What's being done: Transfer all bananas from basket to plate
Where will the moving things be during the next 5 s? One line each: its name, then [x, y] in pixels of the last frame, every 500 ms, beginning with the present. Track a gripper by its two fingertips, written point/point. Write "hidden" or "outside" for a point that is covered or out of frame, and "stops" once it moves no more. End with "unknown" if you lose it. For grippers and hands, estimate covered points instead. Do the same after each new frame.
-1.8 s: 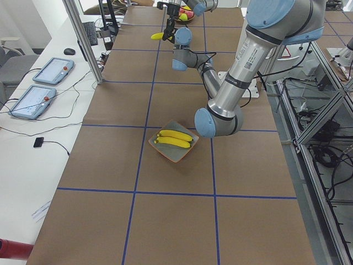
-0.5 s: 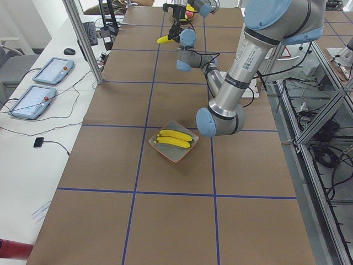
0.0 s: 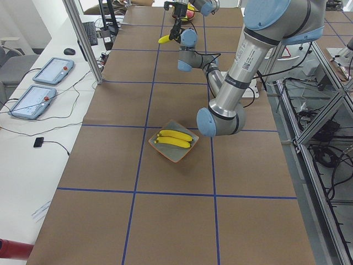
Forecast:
yellow banana: [170, 38] [171, 52] [171, 65] [171, 84] [171, 106] [171, 118] [171, 124] [171, 130] stops
robot's left gripper: [184, 44]/[187, 38] [184, 47]/[187, 41] [186, 62]/[188, 57] [182, 90]/[184, 84] [180, 113]/[182, 107] [181, 128]/[184, 122] [179, 134]/[183, 125] [172, 128]/[179, 115] [170, 117]/[177, 104] [168, 114]/[176, 100] [168, 112]/[175, 98]
robot's right gripper: [175, 39]/[175, 39] [171, 33]/[173, 34] [162, 30]/[165, 30] [158, 28]/[160, 25] [162, 20]/[161, 16] [164, 12]/[162, 7] [164, 9]/[162, 4] [164, 5]/[162, 0] [170, 2]/outside [174, 1]/outside [174, 4]/outside

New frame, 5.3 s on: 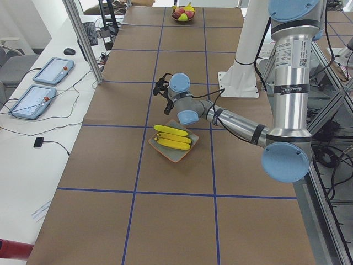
robot's left gripper: [168, 111]/[175, 98] [168, 110]/[175, 97] [167, 109]/[175, 96] [167, 108]/[174, 95] [166, 107]/[174, 94] [166, 107]/[173, 94] [166, 106]/[173, 93] [165, 106]/[173, 93] [165, 105]/[173, 92] [165, 105]/[172, 91] [164, 97]/[170, 84]
robot's right gripper: [175, 5]/outside [175, 5]/[175, 0] [174, 7]/[174, 2] [174, 10]/[174, 5] [175, 9]/[175, 5] [175, 10]/[175, 6] [175, 10]/[175, 7] [173, 7]/[173, 5] outside outside outside

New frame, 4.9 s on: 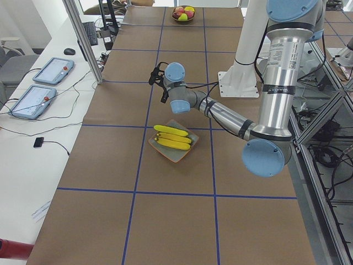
curved yellow banana: hidden [152, 4] [152, 15] [152, 26] [160, 32] [169, 35] [172, 39] [174, 40] [172, 46] [171, 51] [168, 73]
robot's left gripper: [164, 99]/[170, 85] [165, 87]/[169, 74] [166, 73]/[169, 59] [168, 59]/[170, 45] [168, 52]/[170, 37] [172, 52]/[173, 37] [174, 51]/[176, 38] [174, 47]/[175, 40] [174, 47]/[175, 42] [174, 54]/[175, 48] [172, 76]/[173, 70]
robot's right gripper: outside outside [136, 3]/[140, 4] [140, 16]/[143, 18] [152, 29]/[155, 31] [159, 33]/[162, 35] [162, 35]/[165, 37] [163, 34]/[165, 36] [162, 26]/[166, 31] [157, 21]/[161, 25] [154, 19]/[158, 18]

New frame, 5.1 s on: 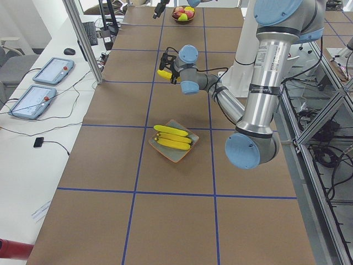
curved yellow banana: [168, 76] [170, 95] [172, 115] [172, 128] [172, 135] [173, 139] stops
robot's left gripper: [172, 80]/[173, 74] [170, 109]/[173, 104] [165, 120]/[169, 117] [164, 127]/[170, 126] [162, 130]/[168, 130] [164, 129]/[171, 130] [159, 126]/[175, 125] [151, 133]/[165, 124] [142, 158]/[154, 144] [150, 185]/[159, 167] [162, 193]/[166, 173]
robot's right gripper: [154, 18]/[158, 17] [159, 12]/[161, 8] [160, 10]/[162, 6] [160, 10]/[161, 6] [159, 8]/[161, 4] [159, 8]/[161, 4] [160, 8]/[161, 4] [162, 6]/[162, 1] [169, 6]/[168, 1] [176, 2]/outside [178, 2]/outside

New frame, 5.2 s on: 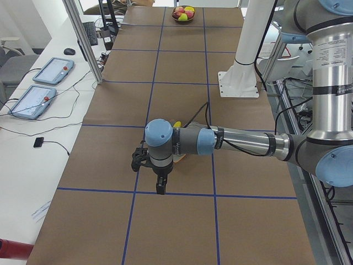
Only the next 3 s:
robot's left gripper: [163, 191]/[166, 172] [164, 189]/[168, 170] [167, 191]/[170, 171] [172, 194]/[175, 174] stops

